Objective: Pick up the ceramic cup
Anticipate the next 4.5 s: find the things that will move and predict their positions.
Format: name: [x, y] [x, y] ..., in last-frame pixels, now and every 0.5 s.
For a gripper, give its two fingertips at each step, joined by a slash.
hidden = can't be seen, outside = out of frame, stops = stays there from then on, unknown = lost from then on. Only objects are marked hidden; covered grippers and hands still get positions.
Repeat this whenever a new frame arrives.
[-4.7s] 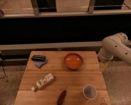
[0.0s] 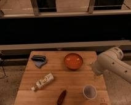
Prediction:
white ceramic cup: [90, 92] [90, 92] [90, 92] [90, 92] [90, 92] [89, 92] [88, 91] [88, 90] [89, 88] [89, 86]
robot's right gripper: [95, 86]/[87, 70] [94, 87]/[85, 71] [94, 90]/[84, 74] [92, 93]/[82, 78] [89, 96]/[78, 81] [87, 96]/[78, 84] [83, 92]/[81, 89] [84, 90]/[83, 90] [86, 87]/[85, 87] [84, 87]/[83, 86]

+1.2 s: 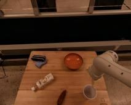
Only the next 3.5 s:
white ceramic cup: [90, 92] [90, 92] [90, 92] [88, 91] [88, 91] [88, 89] [89, 87] [89, 86]
robot's right gripper: [94, 91]/[84, 75] [91, 95]/[81, 79] [88, 97]/[78, 82] [85, 95]/[79, 86] [83, 91]/[82, 90] [85, 89]/[84, 89] [84, 87]/[83, 87] [84, 85]/[83, 84]

